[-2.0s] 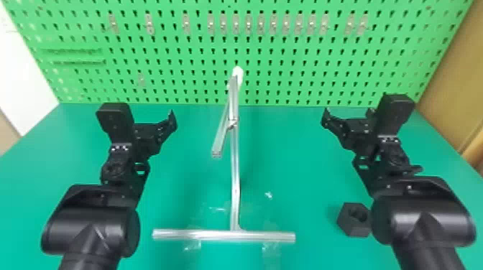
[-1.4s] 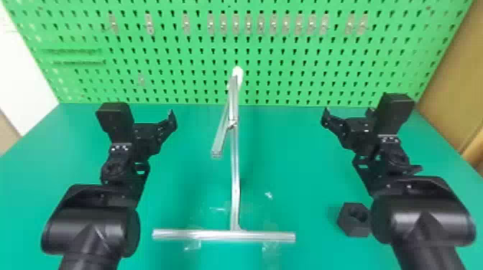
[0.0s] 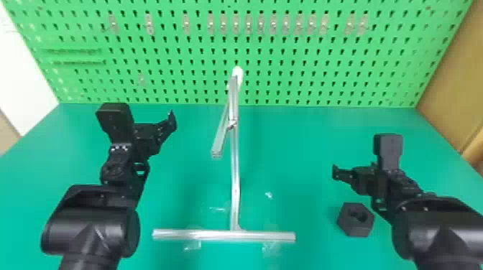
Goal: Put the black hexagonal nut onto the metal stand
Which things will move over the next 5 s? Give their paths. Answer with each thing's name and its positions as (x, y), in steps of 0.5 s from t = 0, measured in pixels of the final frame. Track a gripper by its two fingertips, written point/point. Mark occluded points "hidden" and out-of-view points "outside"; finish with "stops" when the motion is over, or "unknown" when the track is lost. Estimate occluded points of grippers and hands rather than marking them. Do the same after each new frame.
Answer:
robot's right gripper: (334, 167)/(369, 165) (341, 183)/(376, 181) (348, 195)/(383, 192) (354, 205)/(388, 203) (351, 213)/(383, 211) (351, 213)/(382, 211) (352, 208)/(383, 206) (354, 213)/(384, 212) (354, 214)/(384, 214) (355, 216)/(375, 216) (358, 218)/(369, 217)

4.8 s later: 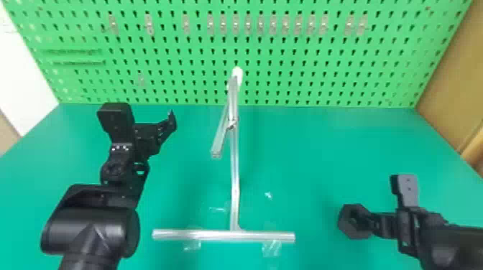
black hexagonal nut: (355, 221) (357, 202) (355, 156) (352, 110) (331, 83) (306, 61) (280, 38) (260, 41) (245, 51) (240, 60) (238, 63)
robot's right gripper: (357, 218)/(368, 218) (363, 202)/(371, 201) (360, 169)/(369, 167) (357, 112)/(366, 109) (337, 64)/(345, 61) (306, 45)/(313, 41) (283, 38)/(289, 33) (262, 41)/(268, 37) (247, 51)/(254, 47) (242, 59)/(248, 55) (238, 63)/(244, 59)

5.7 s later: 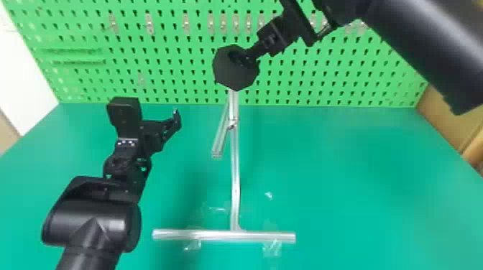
black hexagonal nut: (235, 68) (236, 69) (236, 69) (236, 70) (236, 71) (235, 76) (237, 105) (238, 112) stops
robot's left gripper: (136, 109)/(175, 111) (136, 108)/(175, 111) (136, 107)/(175, 110) (136, 107)/(175, 110) (136, 107)/(175, 110) (136, 106)/(175, 109) (135, 106)/(174, 109) (135, 105)/(174, 108) (129, 106)/(169, 108) (124, 105)/(164, 107) (123, 103)/(164, 104)
robot's right gripper: (237, 66)/(243, 62) (240, 63)/(245, 59) (239, 67)/(245, 63) (237, 69)/(242, 65) (236, 70)/(241, 66) (235, 70)/(242, 65) (233, 71)/(245, 62) (233, 61)/(252, 51) (261, 28)/(281, 27) (294, 32)/(319, 33) (315, 59)/(346, 62)

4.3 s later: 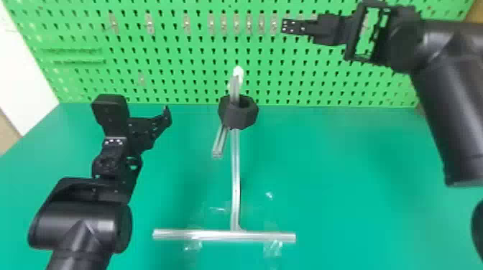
robot's left gripper: (125, 105)/(165, 107) (123, 103)/(164, 105) (124, 103)/(165, 104) (127, 105)/(167, 106) (127, 109)/(167, 109) (131, 111)/(169, 111) (131, 113)/(169, 112) (132, 117)/(170, 115) (135, 116)/(172, 115) stops
robot's right gripper: (281, 25)/(302, 25) (309, 47)/(338, 50) (321, 73)/(353, 77) (325, 86)/(361, 88) (328, 100)/(366, 101) (331, 109)/(371, 109) (334, 109)/(374, 110) (335, 111)/(375, 112) (336, 112)/(375, 114) stops

